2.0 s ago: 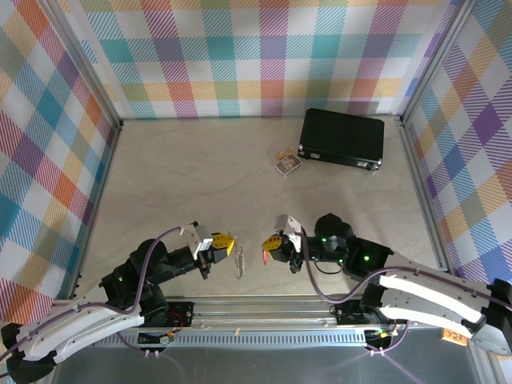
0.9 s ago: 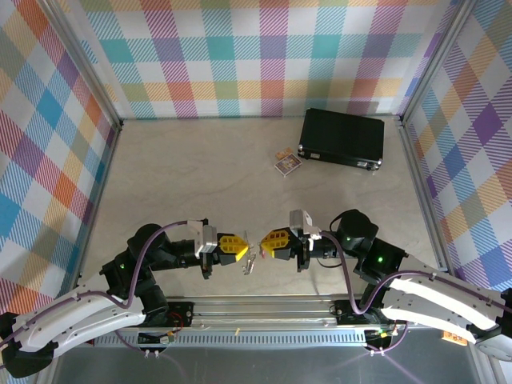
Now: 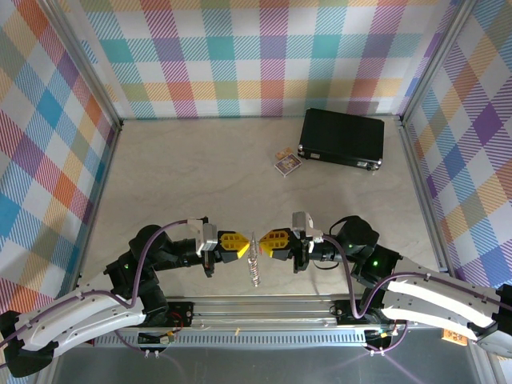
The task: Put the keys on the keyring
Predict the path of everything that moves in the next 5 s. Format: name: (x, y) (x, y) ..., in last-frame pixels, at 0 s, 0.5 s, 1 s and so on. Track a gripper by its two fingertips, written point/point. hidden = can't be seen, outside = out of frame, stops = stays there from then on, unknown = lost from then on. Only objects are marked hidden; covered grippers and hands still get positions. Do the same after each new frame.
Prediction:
metal keyring holder with rings: (254, 258) (254, 255) (254, 252) (253, 250) stops

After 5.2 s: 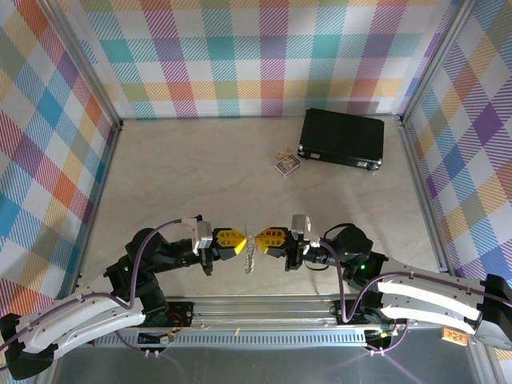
robot's right gripper: (258, 238)/(258, 238) (258, 237)/(258, 236) (256, 237)/(257, 237) (255, 238)/(255, 237) (254, 239)/(254, 239) (254, 240)/(254, 240) (254, 241)/(254, 241) (253, 242)/(253, 242) (253, 243)/(253, 243) (256, 243)/(256, 243) (259, 249)/(260, 240)

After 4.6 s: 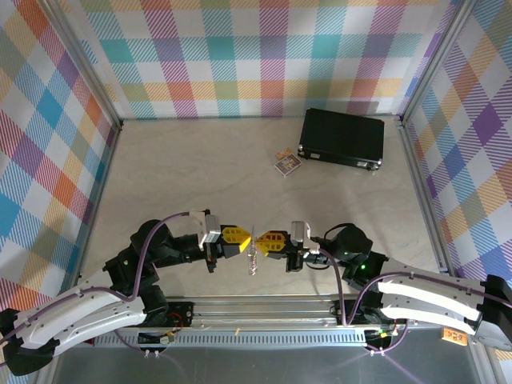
key with red tag: (256, 246) (256, 248) (257, 249) (257, 252) (258, 255) stops
robot's left gripper: (250, 235)/(250, 235) (250, 231)/(250, 232) (248, 239)/(248, 240) (249, 242)/(249, 243) stops
robot's right gripper: (257, 243)/(257, 243) (261, 250)/(262, 238) (270, 245)/(272, 234) (263, 249)/(263, 241) (258, 247)/(259, 244) stops

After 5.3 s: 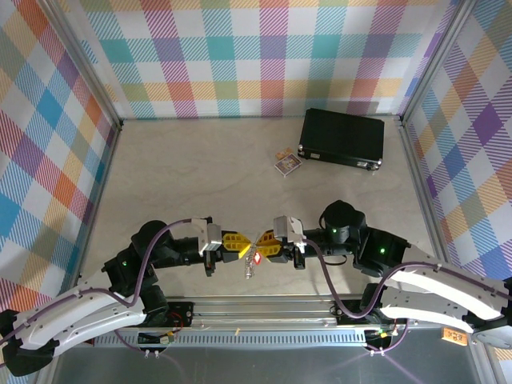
metal keyring holder with rings: (252, 256) (252, 258) (250, 257) (251, 257) (251, 249) (252, 236) (251, 254) (250, 256) (250, 249) (251, 258) (256, 256)
key with red tag: (257, 254) (258, 257) (256, 255) (256, 257) (258, 253) (260, 242) stops

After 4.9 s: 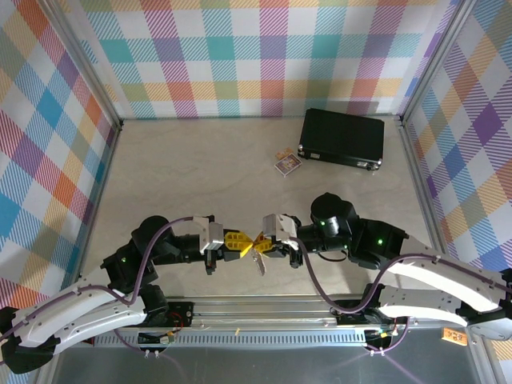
key with red tag: (260, 243) (258, 246) (258, 246) (257, 249) (256, 252) (255, 254) (256, 253) (260, 252) (262, 250) (263, 252) (263, 255)
robot's right gripper: (256, 245)/(256, 244) (256, 246)/(256, 245) (257, 247)/(257, 246) (271, 253)/(271, 235) (262, 252)/(262, 236) (256, 249)/(256, 241) (257, 245)/(257, 245) (259, 247)/(259, 247) (260, 248)/(260, 247) (261, 249)/(261, 244) (261, 245)/(261, 244)

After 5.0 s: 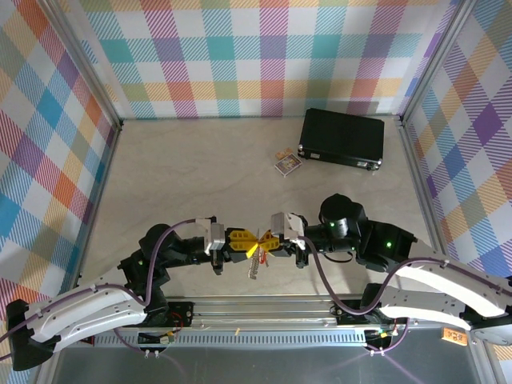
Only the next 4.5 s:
key with red tag: (263, 255) (260, 255) (259, 245) (260, 250) (259, 252) (259, 254) (260, 251) (260, 243) (263, 251) (259, 251)

